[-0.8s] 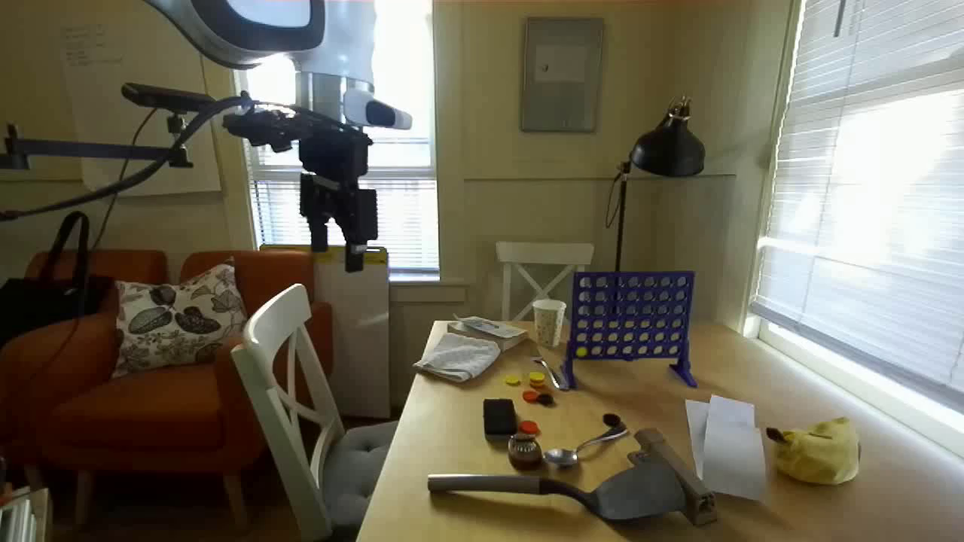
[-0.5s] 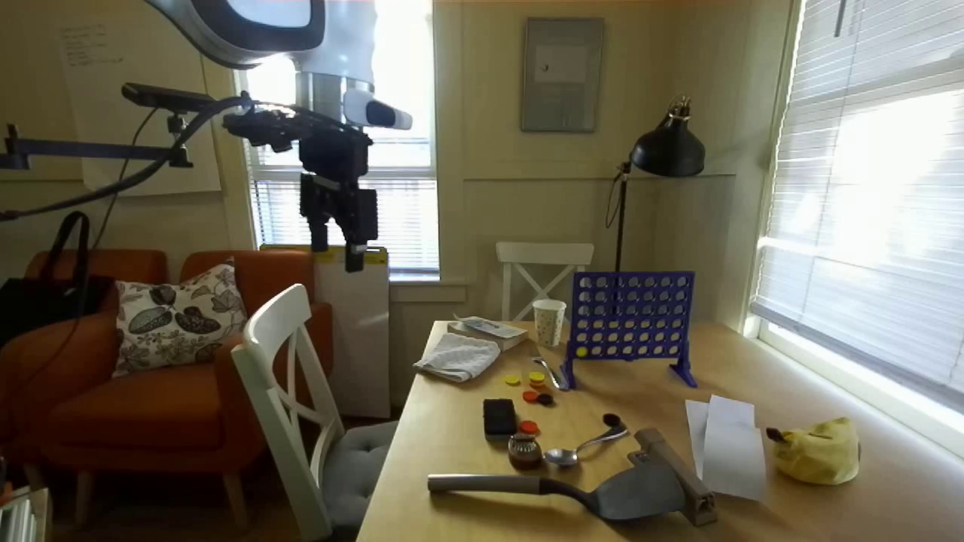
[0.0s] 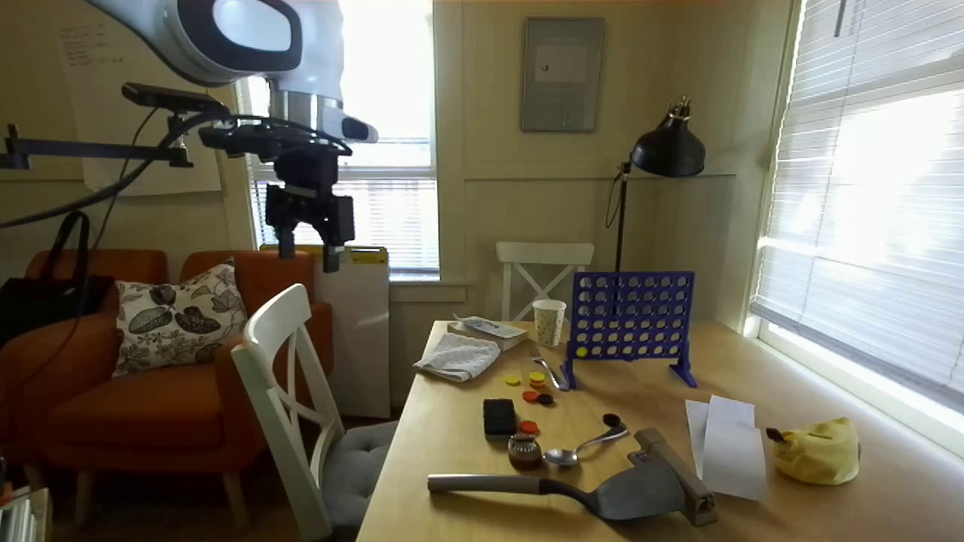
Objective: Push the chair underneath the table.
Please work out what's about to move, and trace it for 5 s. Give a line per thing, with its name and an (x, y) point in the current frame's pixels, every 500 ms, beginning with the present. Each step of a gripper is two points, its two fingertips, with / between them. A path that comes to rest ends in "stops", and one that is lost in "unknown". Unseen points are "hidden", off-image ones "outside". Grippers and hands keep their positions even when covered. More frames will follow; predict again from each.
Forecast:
gripper: (332, 271)/(292, 259) (290, 277)/(241, 277) (279, 277)/(228, 285) (274, 279)/(222, 289) (261, 291)/(214, 308) (271, 299)/(228, 319) (278, 304)/(236, 324) (273, 315)/(232, 332) (268, 323)/(250, 331) (268, 324)/(255, 329) (269, 325)/(258, 329)

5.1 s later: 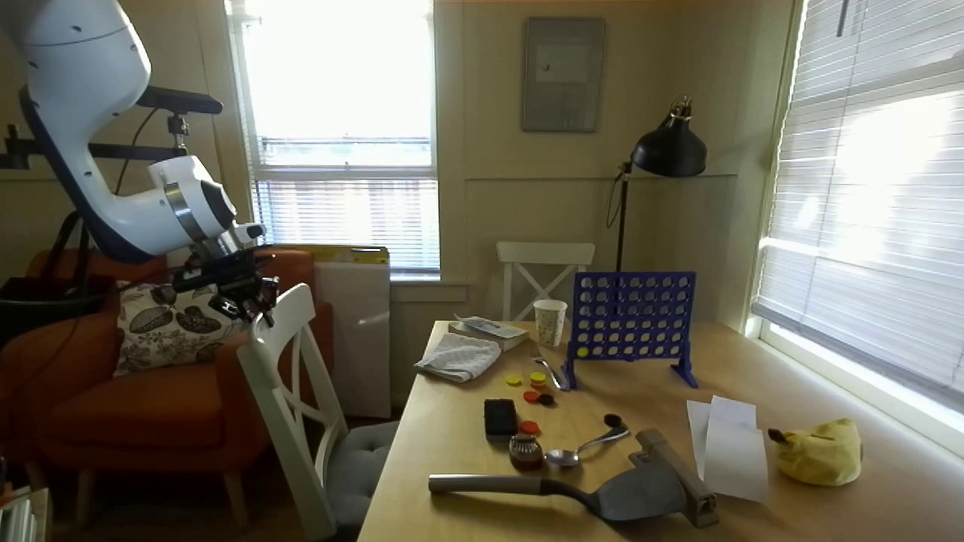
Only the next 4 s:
white chair with gray cushion: (319, 428) (341, 426) (368, 425) (389, 424) (400, 423) stops
gripper: (271, 325)/(260, 329) (294, 324)/(283, 327) (328, 322)/(318, 326) (350, 322)/(340, 325) (363, 323)/(353, 325) (369, 322)/(358, 325) (382, 301)/(355, 309) (352, 246)/(318, 253) (309, 200)/(277, 200)

